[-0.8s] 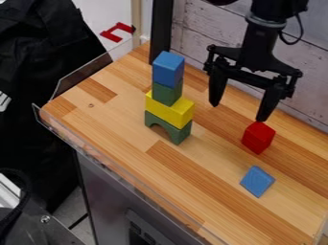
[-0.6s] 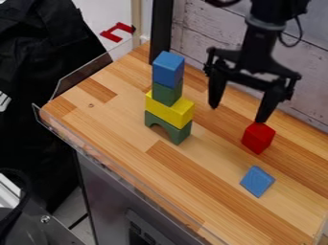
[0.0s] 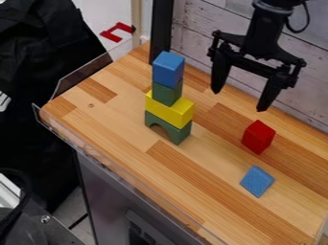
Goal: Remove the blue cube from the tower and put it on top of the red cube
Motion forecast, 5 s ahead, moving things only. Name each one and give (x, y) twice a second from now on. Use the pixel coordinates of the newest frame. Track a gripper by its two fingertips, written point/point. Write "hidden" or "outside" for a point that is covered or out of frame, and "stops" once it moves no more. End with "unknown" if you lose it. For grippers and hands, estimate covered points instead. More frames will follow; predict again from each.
blue cube: (168, 69) (168, 69) (168, 69) (168, 69) (168, 69) (168, 69) (170, 68) (215, 50) (264, 89) (262, 106) (263, 114)
black robot gripper: (216, 93)/(261, 110) (195, 68)/(240, 84) (171, 47)/(215, 62) (146, 41)/(189, 53) (142, 57)/(184, 71) (145, 74)/(183, 86) (151, 76)/(179, 85) (195, 56)/(225, 69) (242, 94)/(273, 108) (241, 109)/(270, 124) (243, 117)/(271, 132)

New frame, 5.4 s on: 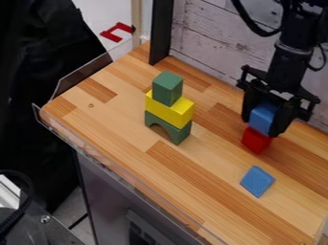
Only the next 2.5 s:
blue cube: (265, 118) (264, 122) stops
black robot gripper: (245, 121)/(273, 137) (244, 125)/(272, 140) (243, 128)/(272, 144) (240, 114)/(276, 131) (236, 89)/(281, 108) (201, 62)/(249, 82)

